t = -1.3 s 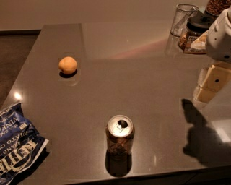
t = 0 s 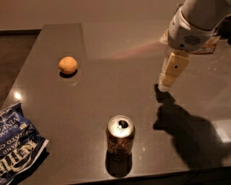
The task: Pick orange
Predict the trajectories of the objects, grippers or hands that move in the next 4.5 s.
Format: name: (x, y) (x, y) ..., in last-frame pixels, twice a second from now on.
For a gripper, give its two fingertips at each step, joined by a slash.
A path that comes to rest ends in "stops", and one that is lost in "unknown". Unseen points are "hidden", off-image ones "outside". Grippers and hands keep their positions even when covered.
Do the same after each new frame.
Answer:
orange: (68, 65) (68, 65) (68, 65) (68, 65) (68, 65) (68, 65) (68, 65) (68, 66) (70, 62) (72, 58)
robot gripper: (162, 90)/(167, 60) (137, 81)/(142, 53) (113, 71)/(119, 47) (92, 73)/(99, 49) (71, 75)/(79, 51) (64, 78)/(72, 55) (60, 79)/(69, 57) (60, 77)/(68, 59) (65, 70)/(70, 57) (67, 65)/(73, 53)

